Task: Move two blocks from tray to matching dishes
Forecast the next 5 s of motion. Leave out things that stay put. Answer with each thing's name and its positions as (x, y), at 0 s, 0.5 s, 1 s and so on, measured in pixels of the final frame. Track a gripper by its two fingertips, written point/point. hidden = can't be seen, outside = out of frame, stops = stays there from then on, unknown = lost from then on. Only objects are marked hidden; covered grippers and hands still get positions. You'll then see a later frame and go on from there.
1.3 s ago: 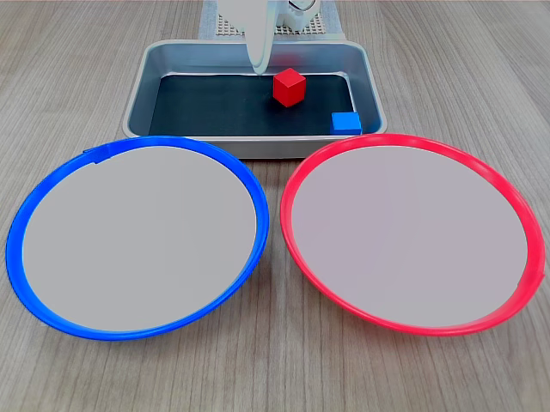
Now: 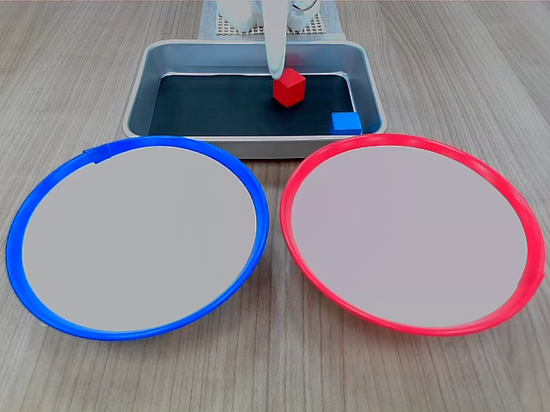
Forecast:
red cube: (289, 88) (298, 80) (307, 72) (331, 93) (420, 228) (404, 259) (397, 271) stops
blue cube: (345, 126) (345, 126) (345, 126) (345, 126) (345, 126) (345, 126) (345, 126) (342, 124) (283, 88) (190, 177) (145, 259)
white robot gripper: (276, 79)/(275, 72) (295, 80)/(287, 70) (315, 81)/(298, 68) (351, 104)/(323, 86) (455, 215)/(401, 183) (369, 124)/(342, 102) (341, 112)/(323, 88) (342, 130)/(329, 109) (274, 96)/(275, 82) (173, 154)/(190, 130) (184, 114)/(195, 98)

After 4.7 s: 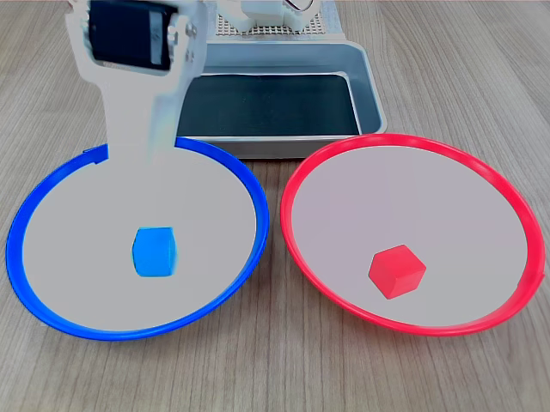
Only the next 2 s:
blue cube: (155, 251) (138, 264) stops
white robot gripper: (134, 209)/(157, 178) (217, 51)/(220, 45) (260, 70)/(259, 64) stops

